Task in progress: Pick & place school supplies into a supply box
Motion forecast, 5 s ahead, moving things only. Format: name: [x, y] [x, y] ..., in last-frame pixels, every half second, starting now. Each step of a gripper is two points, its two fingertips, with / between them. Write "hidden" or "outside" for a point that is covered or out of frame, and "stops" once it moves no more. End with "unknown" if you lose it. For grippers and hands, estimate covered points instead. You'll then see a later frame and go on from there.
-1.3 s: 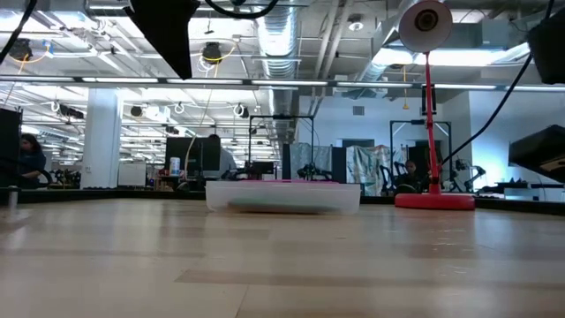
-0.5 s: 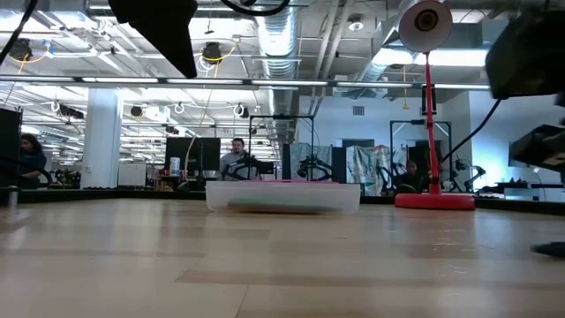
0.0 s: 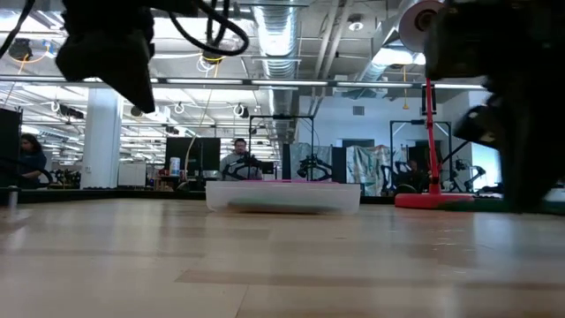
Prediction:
translucent supply box with pink lid: [282, 196] [282, 196] [282, 196] [282, 196] [282, 196] [282, 196] [282, 196] [285, 197] [294, 199] [314, 202] [343, 207]
green marker: [510, 207] [438, 195] [366, 183] [306, 180] [296, 203] [296, 204] [296, 204] [299, 205] [309, 208] [332, 215] [364, 223]
robot's left gripper: [151, 102]/[151, 109] [122, 87]/[122, 93] [114, 83]/[115, 88] [144, 87]/[146, 93] [141, 92]/[143, 96] [145, 75]/[150, 77] [143, 69]/[148, 71] [135, 66]/[139, 67] [119, 63]/[123, 64] [104, 60]/[108, 61] [109, 48]/[113, 48]
robot's right gripper: [520, 211]/[520, 211] [356, 153]/[356, 153] [312, 148]/[312, 148] [306, 178]/[306, 178] [296, 171]/[297, 173] [267, 166]/[273, 170] [271, 182]/[277, 185] [270, 189]/[275, 192] [281, 196]/[283, 200] [306, 191]/[305, 196] [350, 191]/[340, 198]

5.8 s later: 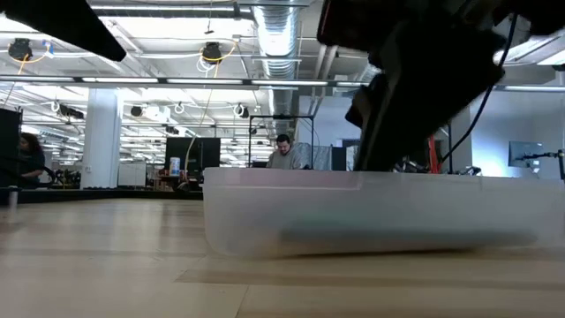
robot's left gripper: [117, 56]/[120, 57] outside outside [174, 17]/[179, 15] [191, 28]/[195, 28] outside [214, 18]/[217, 17] [245, 54]/[246, 53] [272, 84]/[271, 83] [283, 153]/[281, 151] [271, 167]/[270, 167]
robot's right gripper: [375, 179]/[363, 186] [363, 125]/[352, 138] [343, 108]/[336, 123] [347, 104]/[340, 121] [314, 77]/[312, 97] [270, 27]/[272, 54] [290, 17]/[292, 43] outside/[318, 12] [382, 78]/[387, 107] outside outside

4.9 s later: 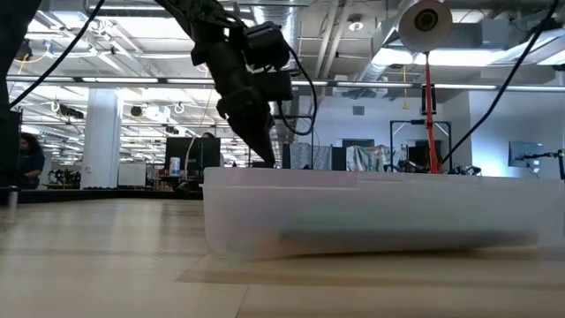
translucent supply box with pink lid: [381, 212] [375, 211] [362, 211] [344, 210] [322, 207] [310, 190] [300, 170] [296, 159] [301, 168] [306, 186] [307, 190]
green marker: [404, 233] [397, 233] [385, 232] [362, 231] [336, 229] [327, 229] [322, 229] [314, 229] [306, 229] stops
robot's left gripper: [276, 162]/[275, 161] [251, 189]/[250, 189] [224, 206]/[222, 204] [216, 215]/[214, 213] [196, 209]/[194, 207] [210, 177]/[208, 175] [236, 142]/[234, 139] [242, 127]/[239, 124] [281, 92]/[280, 86] [293, 95]/[292, 91] [321, 147]/[321, 142]
robot's right gripper: outside [533, 242]/[536, 244] [532, 237]/[535, 235] [498, 222]/[502, 220] [471, 214]/[477, 212] [469, 214]/[474, 212] [453, 215]/[459, 213] [426, 218]/[431, 216] [399, 210]/[405, 208] [441, 177]/[445, 176] [459, 170]/[459, 170]

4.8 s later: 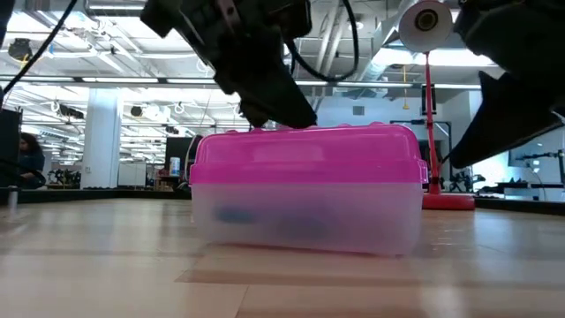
translucent supply box with pink lid: [307, 189] [306, 191] [307, 191] [307, 190] [308, 190] [309, 190] [308, 190] [299, 189] stops
green marker: [304, 229] [304, 224] [304, 217] [303, 214] [304, 212] [304, 212] [304, 212] [294, 213] stops
robot's left gripper: [314, 124]/[313, 119] [316, 164]/[317, 160] [309, 169]/[314, 166] [304, 169]/[310, 167] [299, 169]/[305, 168] [306, 166]/[311, 164] [301, 169]/[306, 167] [299, 159]/[304, 158] [330, 124]/[335, 120] outside outside
robot's right gripper: [452, 163]/[453, 163] [461, 185]/[461, 185] [455, 184]/[455, 184] [455, 184]/[455, 184] [457, 185]/[457, 185] [456, 185]/[457, 185] [456, 185]/[456, 185] [456, 185]/[456, 185] [452, 176]/[452, 176] outside outside

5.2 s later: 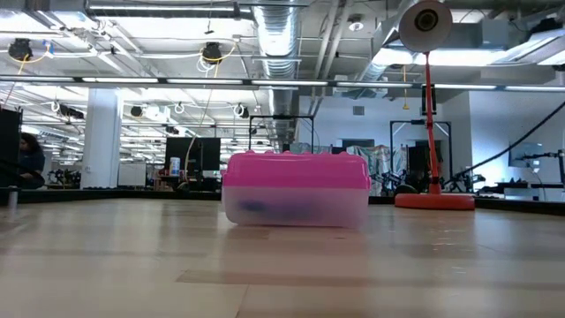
robot's left gripper: outside outside [171, 5]/outside [165, 27]/[164, 20] [163, 42]/[162, 36] [164, 81]/[164, 75] [157, 32]/[155, 27] [130, 13]/[125, 8] [133, 11]/[128, 6] [143, 38]/[139, 35] [134, 61]/[128, 59]
robot's right gripper: outside [471, 0]/[471, 0] [473, 40]/[473, 40] [452, 53]/[451, 53] [445, 71]/[445, 71] [445, 73]/[445, 73] [444, 73]/[444, 74] [448, 70]/[448, 70] [440, 73]/[440, 73] [447, 70]/[447, 70] [451, 61]/[451, 61]

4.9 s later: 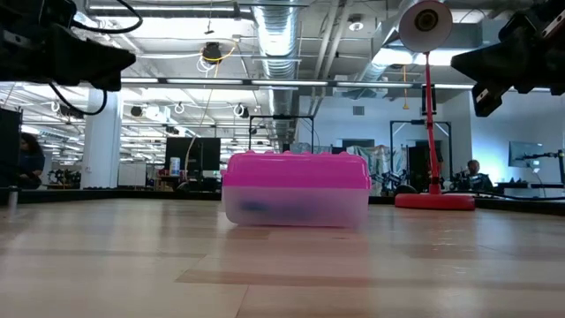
robot's right gripper: [451, 63]/[451, 63] [451, 62]/[451, 62] [451, 70]/[451, 70] [451, 71]/[451, 71] [450, 77]/[450, 78] [449, 78]/[449, 78] [449, 73]/[449, 73] [450, 78]/[450, 78] stops

